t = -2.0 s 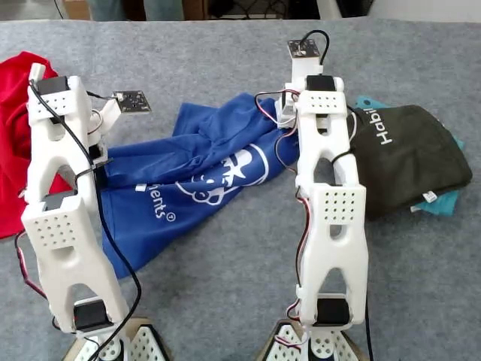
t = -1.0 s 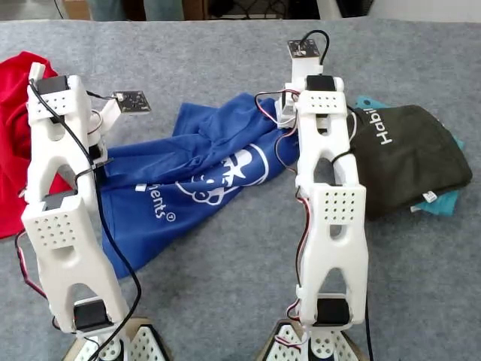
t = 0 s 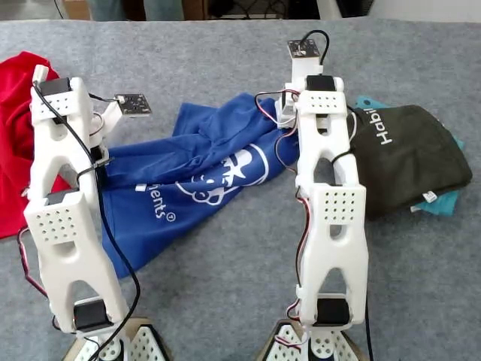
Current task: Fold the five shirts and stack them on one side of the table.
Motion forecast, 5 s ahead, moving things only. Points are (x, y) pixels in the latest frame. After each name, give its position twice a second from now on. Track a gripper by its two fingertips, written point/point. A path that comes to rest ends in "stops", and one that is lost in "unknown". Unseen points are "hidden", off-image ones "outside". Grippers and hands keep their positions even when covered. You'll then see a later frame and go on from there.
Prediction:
blue t-shirt: (189, 173) (189, 173) (189, 173) (189, 173) (188, 172) (162, 158) (129, 159) (142, 174) (170, 203) (222, 244) (224, 242)
left gripper: (104, 187)/(100, 173) (104, 187)/(100, 174) (103, 182)/(100, 174) (101, 178)/(99, 173) (95, 156)/(93, 152) (71, 87)/(69, 82) (15, 116)/(13, 111) (22, 144)/(19, 139) (32, 175)/(30, 161) (42, 195)/(38, 171) (45, 197)/(39, 174)
right gripper: (304, 141)/(310, 141) (304, 141)/(310, 141) (304, 141)/(310, 141) (304, 141)/(310, 141) (304, 141)/(310, 141) (310, 122)/(316, 122) (223, 137)/(229, 135) (232, 173)/(238, 170) (254, 230)/(260, 226) (288, 276)/(296, 270) (276, 220)/(294, 210)

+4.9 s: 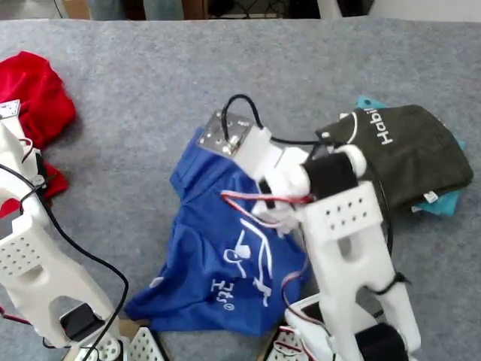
blue t-shirt: (224, 242) (224, 242) (224, 242) (224, 242) (224, 242) (224, 242) (224, 242) (224, 242) (218, 236) (216, 213) (219, 202)
left gripper: (45, 197)/(39, 174) (45, 197)/(39, 174) (45, 197)/(39, 174) (45, 197)/(39, 174) (45, 197)/(39, 174) (45, 197)/(39, 174) (45, 197)/(39, 174) (45, 197)/(39, 174) (45, 197)/(39, 174) (56, 183)/(55, 158) (89, 182)/(96, 155)
right gripper: (284, 235)/(302, 224) (244, 162)/(262, 152) (229, 158)/(242, 144) (214, 155)/(223, 137) (210, 153)/(217, 137) (212, 151)/(218, 136) (211, 150)/(217, 137) (210, 151)/(215, 141) (203, 127)/(207, 123) (235, 82)/(240, 79) (260, 72)/(266, 70)

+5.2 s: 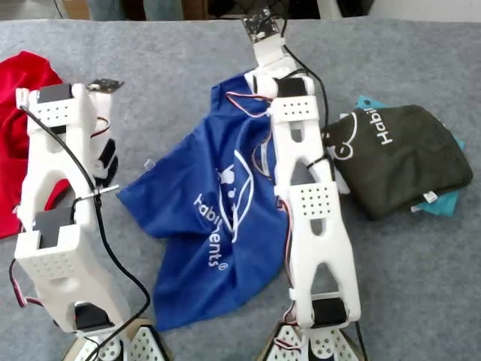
blue t-shirt: (219, 202) (219, 202) (219, 201) (217, 199) (208, 184) (204, 133) (237, 160) (257, 205) (231, 194) (201, 147) (193, 124)
left gripper: (106, 187)/(116, 159) (118, 195)/(126, 175) (128, 202)/(133, 188) (124, 191)/(127, 185) (95, 153)/(99, 148) (39, 118)/(44, 114) (7, 193)/(9, 188) (0, 261)/(0, 255) (0, 206)/(1, 201) (20, 117)/(26, 114) (42, 63)/(48, 62)
right gripper: (260, 77)/(266, 74) (258, 77)/(264, 74) (257, 77)/(263, 74) (256, 76)/(262, 74) (258, 63)/(265, 61) (296, 18)/(308, 17) (401, 4)/(416, 2) (452, 46)/(470, 42) (368, 32)/(383, 27) (279, 0)/(289, 0) (253, 0)/(262, 0)

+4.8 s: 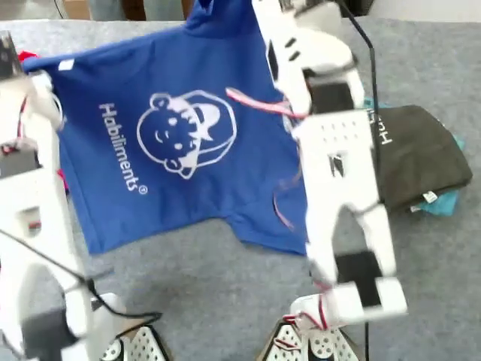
blue t-shirt: (192, 124) (194, 124) (200, 141) (206, 157) (209, 167) (208, 172) (207, 173) stops
left gripper: (32, 72)/(38, 70) (57, 50)/(63, 49) (78, 96)/(82, 92) (100, 141)/(101, 136) (107, 177)/(107, 171) (104, 203)/(104, 197) (102, 215)/(103, 209) (101, 227)/(104, 219) (92, 237)/(99, 221) (93, 199)/(98, 177) (95, 176)/(98, 152)
right gripper: (254, 0)/(263, 0) (252, 0)/(260, 0) (260, 31)/(267, 30) (267, 63)/(274, 60) (273, 109)/(279, 106) (279, 162)/(285, 158) (292, 199)/(298, 195) (302, 228)/(309, 224) (301, 223)/(316, 215) (294, 179)/(314, 168) (286, 141)/(304, 131)

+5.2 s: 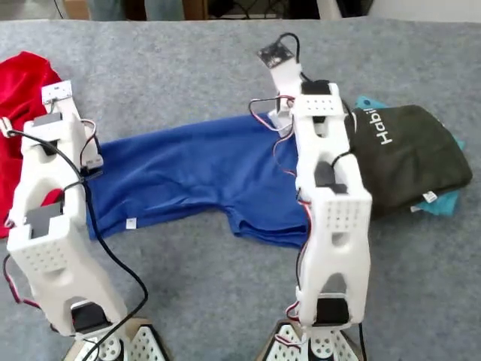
left gripper: (93, 179)/(95, 156) (89, 172)/(94, 147) (93, 180)/(97, 157) (97, 206)/(105, 185) (91, 216)/(99, 196) (83, 212)/(89, 189) (77, 216)/(82, 194) (81, 225)/(89, 206) stops
right gripper: (284, 134)/(300, 125) (293, 132)/(307, 123) (302, 127)/(317, 118) (302, 149)/(316, 141) (302, 165)/(315, 157) (299, 171)/(312, 163) (285, 222)/(298, 212) (293, 242)/(304, 231) (287, 241)/(297, 225) (281, 239)/(289, 220) (277, 251)/(283, 232)

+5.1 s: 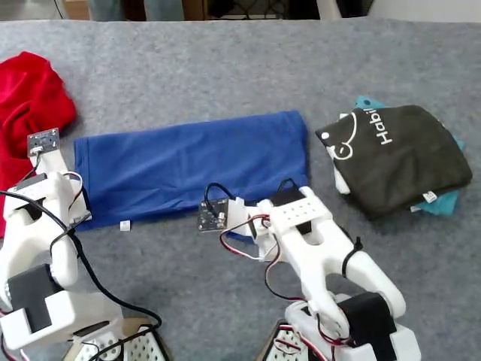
blue t-shirt: (204, 174) (202, 172) (197, 169) (191, 165) stops
right gripper: (276, 253)/(282, 234) (276, 233)/(279, 221) (270, 205)/(272, 199) (256, 168)/(258, 161) (245, 150)/(248, 143) (237, 152)/(241, 141) (230, 155)/(236, 140) (228, 151)/(238, 137) (226, 151)/(240, 136) (226, 155)/(240, 141) (226, 160)/(240, 145)

